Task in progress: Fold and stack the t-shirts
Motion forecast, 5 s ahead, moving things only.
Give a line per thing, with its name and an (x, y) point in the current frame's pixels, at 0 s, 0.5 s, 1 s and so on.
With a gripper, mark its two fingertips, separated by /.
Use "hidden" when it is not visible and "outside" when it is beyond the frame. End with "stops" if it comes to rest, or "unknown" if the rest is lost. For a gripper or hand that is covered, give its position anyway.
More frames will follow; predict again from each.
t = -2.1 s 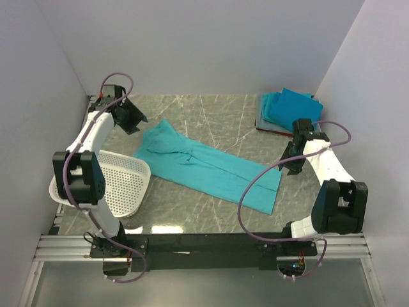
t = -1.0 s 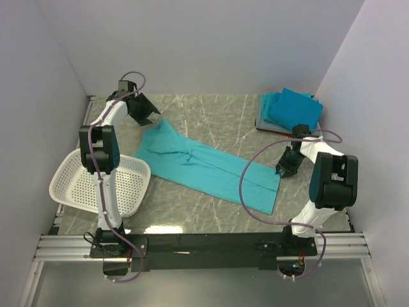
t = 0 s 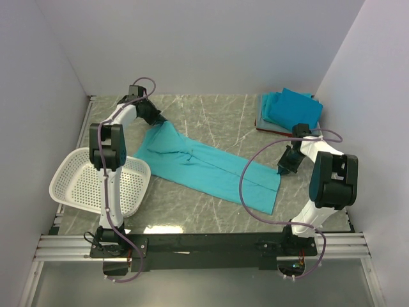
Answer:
turquoise t-shirt: (206, 167) (212, 162) stops
robot's left gripper: (167, 121)/(167, 121) (171, 114)/(171, 114) (169, 118)/(169, 117) (155, 119)/(164, 112) (176, 135)/(187, 134) (174, 144)/(184, 144) (178, 144)/(178, 144) (180, 134)/(180, 134) (169, 125)/(176, 124) (181, 137)/(190, 137) (183, 144)/(191, 143)
robot's right gripper: (279, 174)/(279, 174) (289, 167)/(289, 167) stops

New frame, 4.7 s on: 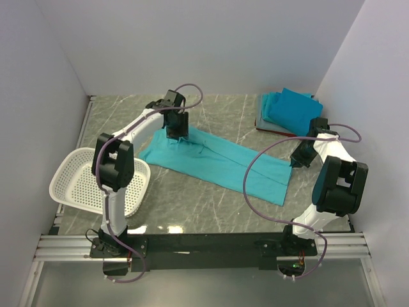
robot's left gripper: (180, 139)/(188, 139) (184, 146)/(192, 144) (184, 134)/(192, 133) (189, 130)/(193, 129) (188, 136)/(188, 136) (187, 135)/(187, 135) (175, 140)/(182, 135) (168, 133)/(172, 130) (171, 137)/(175, 134) (170, 137)/(172, 136) (174, 138)/(174, 138)

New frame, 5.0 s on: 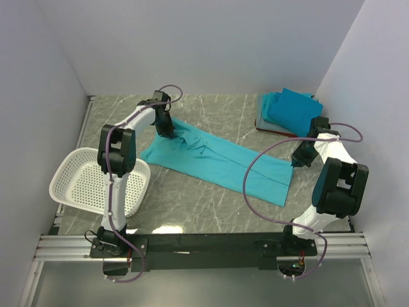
turquoise t-shirt: (215, 161) (215, 161) (215, 161) (215, 161) (216, 162) (218, 160) (219, 159) (219, 159) (220, 160) (226, 161) (228, 162)
robot's left gripper: (174, 138)/(174, 138) (172, 132)/(172, 132) (169, 136)/(170, 136) (169, 137)/(170, 136) (169, 137)/(171, 136) (169, 136)/(173, 134) (169, 140)/(175, 137) (170, 137)/(177, 134) (176, 133)/(182, 129) (182, 134)/(188, 132) (179, 140)/(185, 138)
robot's right gripper: (293, 166)/(293, 166) (293, 166)/(293, 166) (293, 166)/(293, 166) (293, 166)/(293, 166) (293, 166)/(293, 166) (292, 151)/(294, 151) (282, 153)/(285, 154) (267, 160)/(269, 161) (264, 172)/(266, 173) (273, 174)/(275, 175) (273, 174)/(276, 175)

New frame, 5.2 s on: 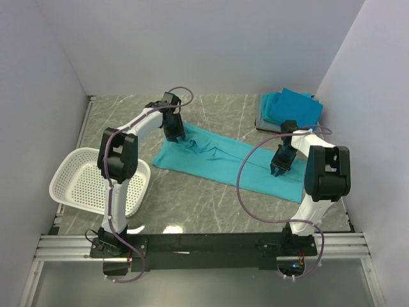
robot's right gripper: (273, 174)/(276, 175) (273, 174)/(276, 175) (274, 167)/(277, 169) (218, 148)/(221, 148) (197, 145)/(202, 146) (197, 149)/(202, 149) (203, 150)/(203, 150) (204, 149)/(204, 149) (206, 152)/(206, 152) stops

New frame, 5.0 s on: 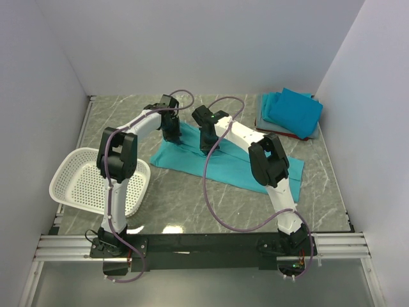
robot's left gripper: (180, 144)/(180, 144) (177, 139)/(177, 139) (180, 142)/(181, 142) (179, 144)/(183, 144) (180, 145)/(184, 144) (181, 145)/(181, 145) (179, 141)/(179, 141) (174, 148)/(174, 148) (171, 149)/(171, 149) (162, 153)/(171, 152) (171, 143)/(180, 141)
robot's right gripper: (207, 155)/(207, 155) (207, 155)/(207, 155) (206, 153)/(206, 153) (206, 154)/(206, 154) (206, 153)/(206, 153) (206, 154)/(206, 154) (206, 154)/(206, 154) (206, 154)/(206, 154) (208, 157)/(208, 157) (207, 163)/(213, 163) (223, 155)/(230, 156)

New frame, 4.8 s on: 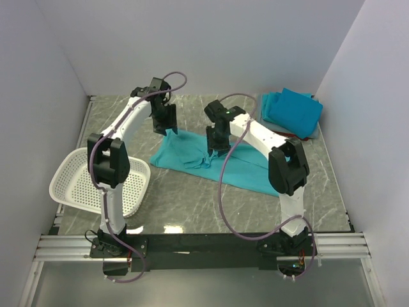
robot's left gripper: (168, 135)/(178, 134) (170, 150)/(179, 148) (170, 140)/(178, 138) (178, 126)/(186, 123) (172, 118)/(182, 115) (176, 148)/(185, 144) (180, 152)/(188, 148) (185, 151)/(185, 151) (183, 147)/(183, 147) (180, 147)/(180, 147) (179, 151)/(184, 149)
robot's right gripper: (211, 156)/(218, 156) (231, 163)/(239, 164) (245, 159)/(252, 161) (247, 159)/(254, 161) (207, 151)/(214, 151) (204, 160)/(212, 160) (209, 161)/(209, 161) (211, 161)/(211, 161) (216, 162)/(216, 162) (216, 163)/(222, 163) (221, 158)/(227, 158)

